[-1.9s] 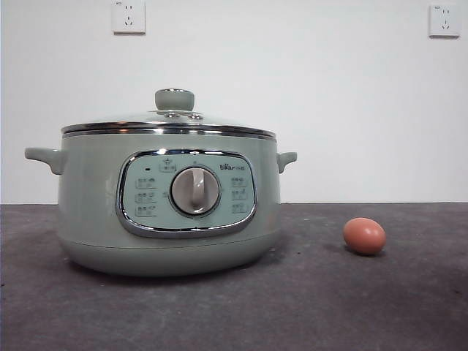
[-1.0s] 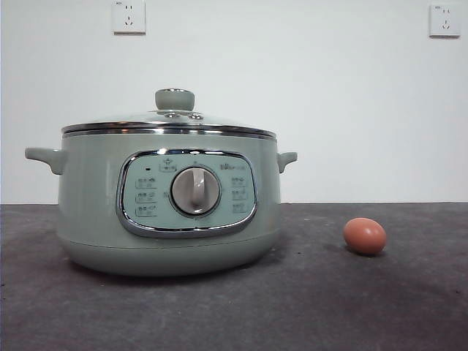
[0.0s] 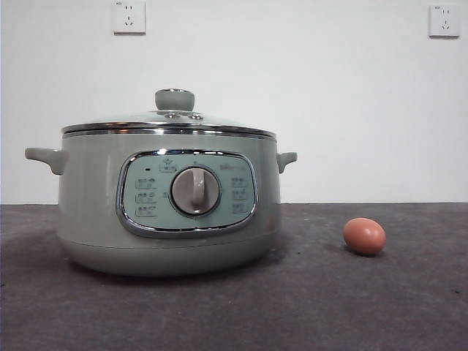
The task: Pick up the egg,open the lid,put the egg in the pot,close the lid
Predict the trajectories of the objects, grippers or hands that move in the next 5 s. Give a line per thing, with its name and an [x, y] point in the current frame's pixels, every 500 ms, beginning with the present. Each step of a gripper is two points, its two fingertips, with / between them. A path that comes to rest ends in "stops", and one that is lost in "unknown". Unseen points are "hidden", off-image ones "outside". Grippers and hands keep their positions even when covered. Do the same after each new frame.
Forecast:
glass pot lid with green knob: [170, 120] [170, 120] [170, 120] [170, 120] [170, 120] [170, 120] [170, 120] [175, 87] hidden hidden hidden
left gripper: outside outside outside [58, 4]/[91, 0] [149, 95]/[197, 73] [149, 111]/[197, 102] [158, 109]/[193, 103] [159, 65]/[196, 62] outside outside outside
right gripper: outside outside outside outside [388, 0]/[432, 3] [388, 0]/[431, 2] [388, 0]/[431, 2] [386, 0]/[430, 2] [373, 93]/[433, 114] [335, 218]/[397, 223] [345, 241]/[390, 242]

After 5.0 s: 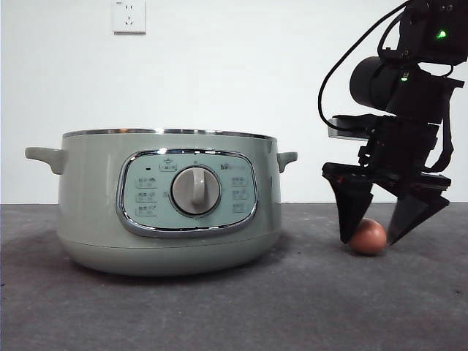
brown egg: [366, 236] [368, 201] [275, 36] [172, 108] hidden hidden hidden hidden hidden hidden hidden
glass pot lid with green knob: hidden hidden hidden hidden hidden hidden hidden hidden [134, 46] [161, 103] [170, 120]
left gripper: outside outside outside outside outside outside outside outside [118, 22]/[160, 13] [151, 88]/[185, 82] [161, 109]/[194, 104]
right gripper: [345, 242]/[390, 243] [348, 205]/[386, 201] [257, 38]/[293, 42] [152, 121]/[189, 126] [151, 194]/[189, 197] [154, 176]/[198, 181] [192, 0]/[237, 17] outside outside outside outside

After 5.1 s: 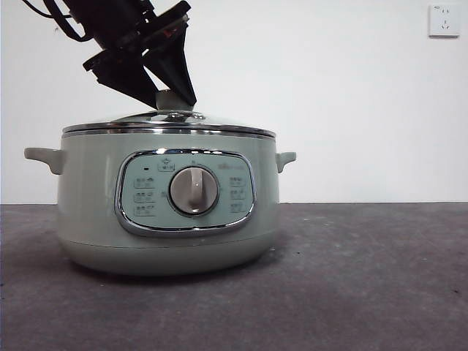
left gripper: [162, 109]/[194, 104] [158, 108]/[191, 104] [152, 111]/[188, 107] [149, 111]/[184, 103] [123, 24]/[162, 17] outside outside outside outside outside outside

